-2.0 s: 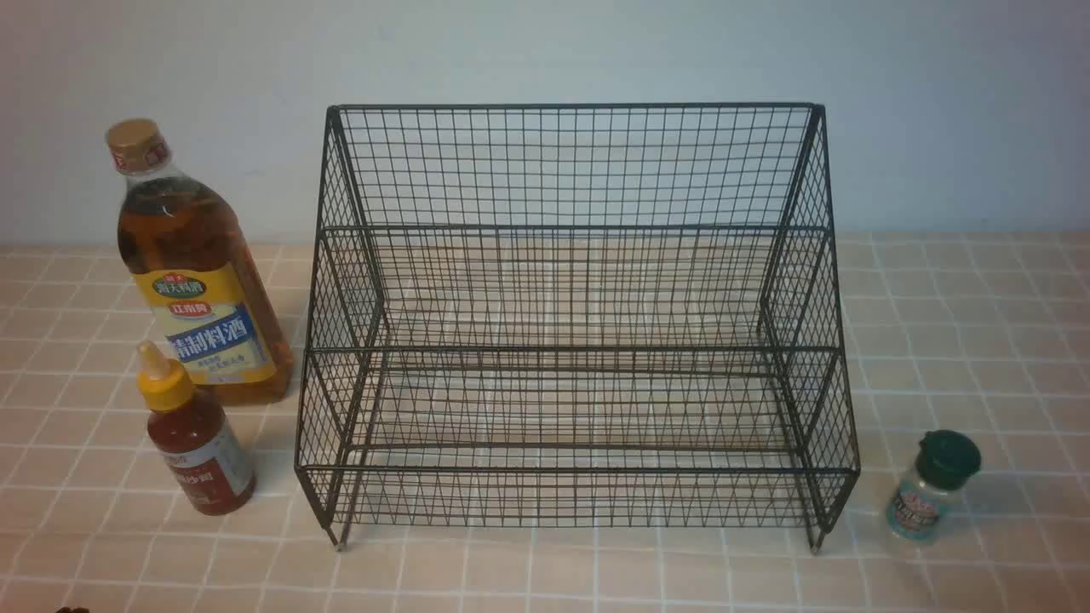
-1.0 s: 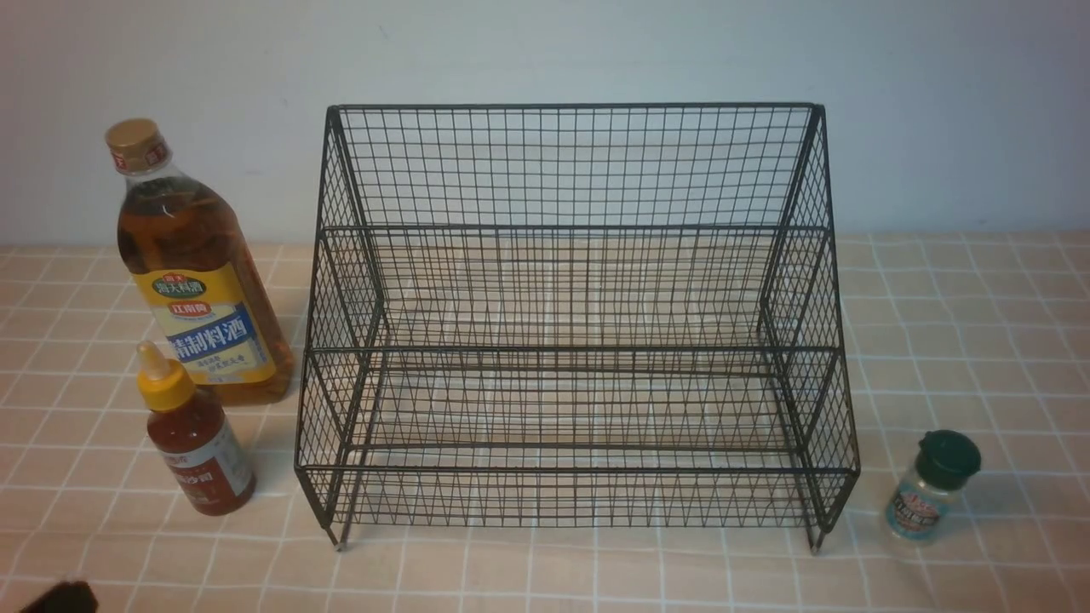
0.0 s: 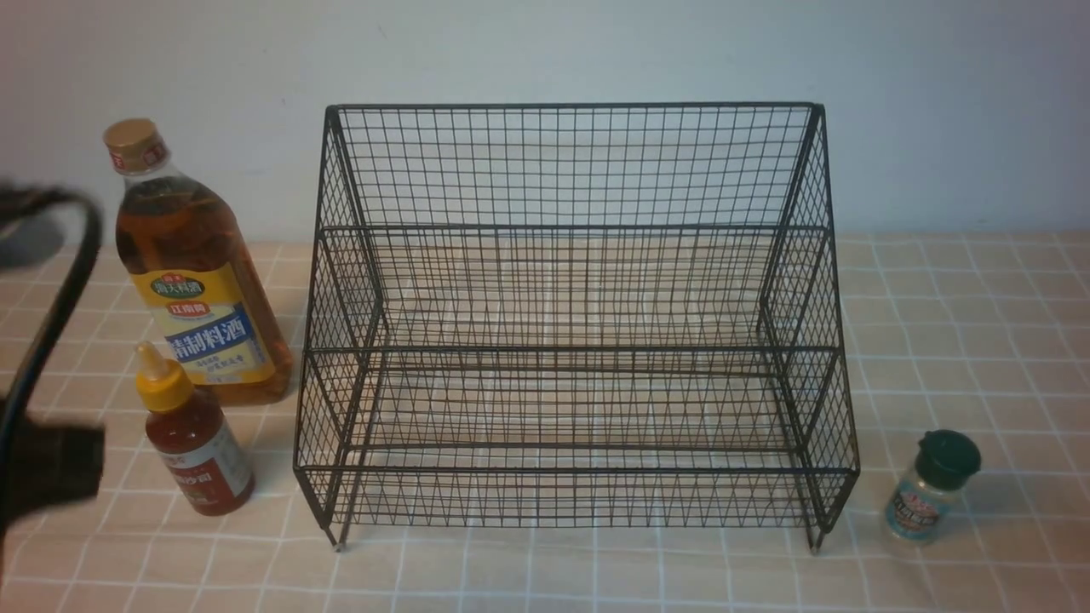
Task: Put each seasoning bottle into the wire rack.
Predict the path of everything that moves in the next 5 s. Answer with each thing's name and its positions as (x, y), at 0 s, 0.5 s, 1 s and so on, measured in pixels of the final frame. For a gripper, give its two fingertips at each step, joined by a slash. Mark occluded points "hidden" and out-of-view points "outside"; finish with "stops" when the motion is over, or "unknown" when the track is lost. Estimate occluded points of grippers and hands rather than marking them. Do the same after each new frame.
large cooking wine bottle with yellow label: (201, 274) (201, 274) (201, 274) (201, 274) (189, 276) (95, 146) (122, 89) (250, 104) (336, 142) (359, 175) (455, 252)
left gripper: (89, 489)/(100, 436) (78, 262)/(104, 239) (60, 157)/(146, 148) (100, 186)/(196, 180) (104, 180)/(169, 177) (24, 53)/(95, 53) outside outside outside (291, 14)/(371, 12) (401, 106)/(475, 108)

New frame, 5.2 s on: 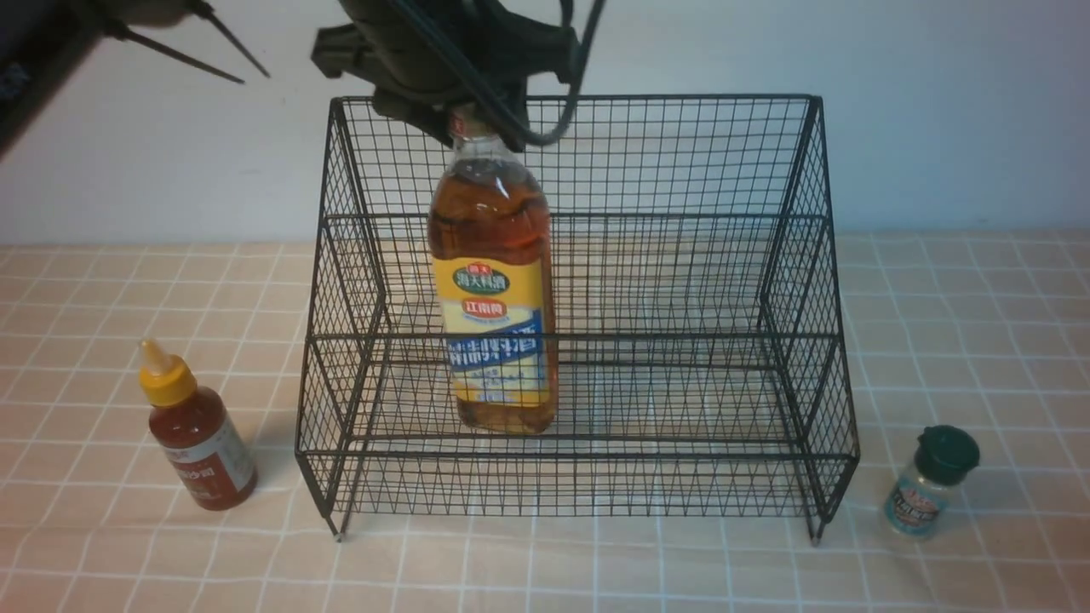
large cooking wine bottle with yellow label: (494, 283) (509, 281) stops
red sauce bottle with yellow cap: (198, 433) (198, 433) (198, 433) (198, 433) (198, 433) (198, 433) (207, 357) (282, 344) (343, 394) (368, 436) (370, 433)
left gripper: (445, 143)/(516, 146) (417, 68)/(509, 72) outside (109, 317)/(167, 322) (120, 346)/(191, 355) (138, 380)/(211, 389) (121, 312)/(198, 319) (188, 297)/(268, 306) (271, 344)/(343, 350) (317, 387)/(381, 385) (227, 297)/(280, 273)

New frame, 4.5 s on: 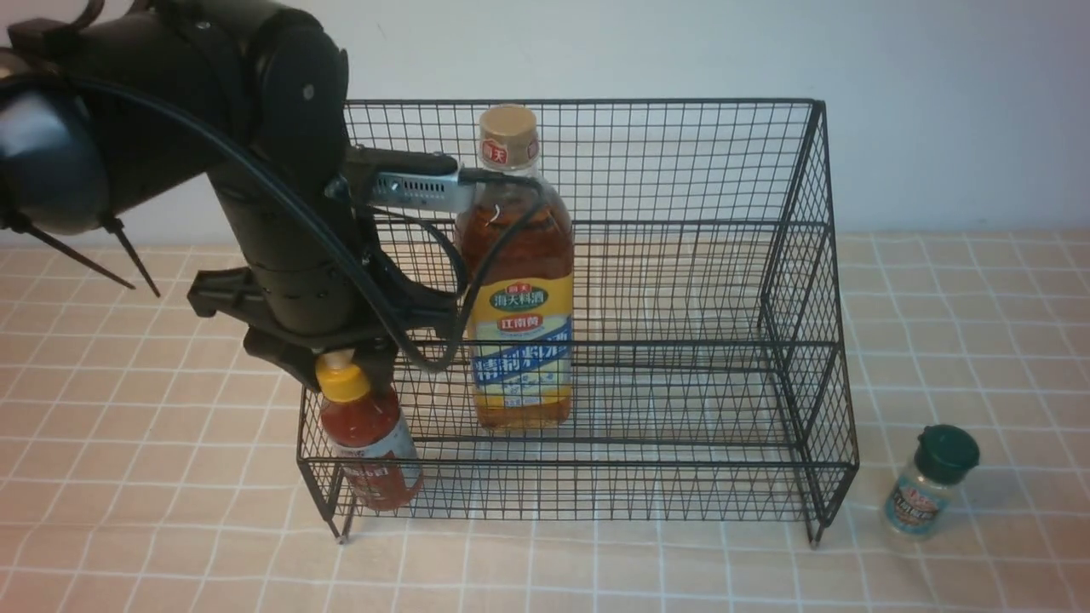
small spice shaker with green cap: (930, 480) (930, 480) (930, 480) (930, 480) (944, 455) (979, 361) (876, 393) (773, 426) (752, 435) stops
left gripper: (317, 387)/(381, 385) (227, 297)/(280, 273) (136, 208)/(179, 162) (3, 538)/(22, 497) outside outside outside outside outside outside outside
right gripper: outside outside outside (970, 428)/(988, 453) (926, 433)/(976, 446) (965, 335)/(1011, 352) (858, 375)/(906, 383) (750, 416)/(801, 414) (728, 411)/(780, 404) (858, 261)/(896, 274) (1056, 68)/(1075, 112)

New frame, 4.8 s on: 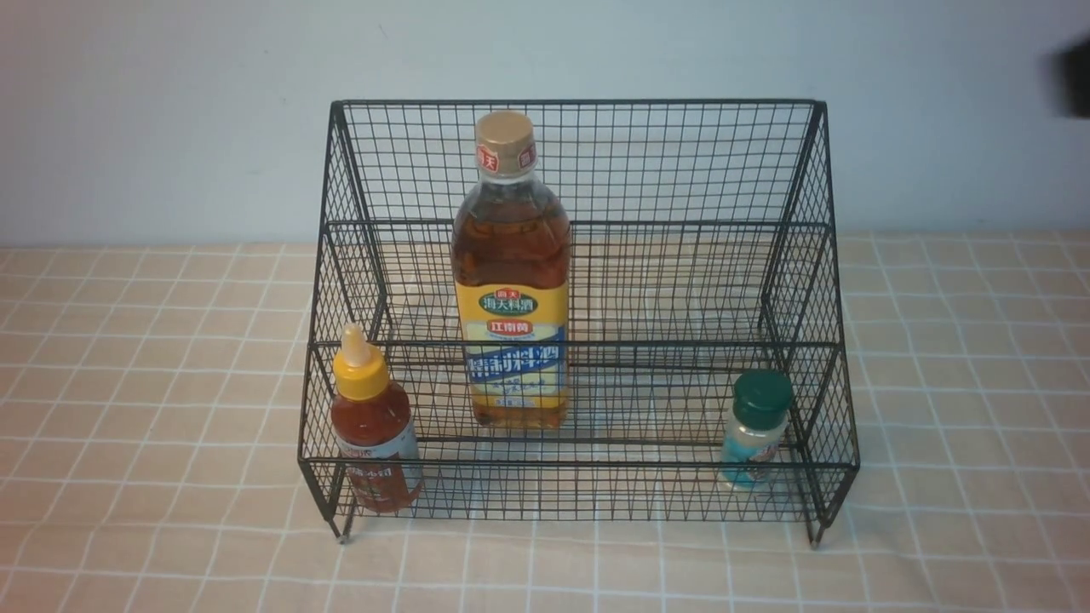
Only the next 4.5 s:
left gripper: outside outside outside outside (23, 562)/(46, 565) (61, 610)/(80, 610) stops

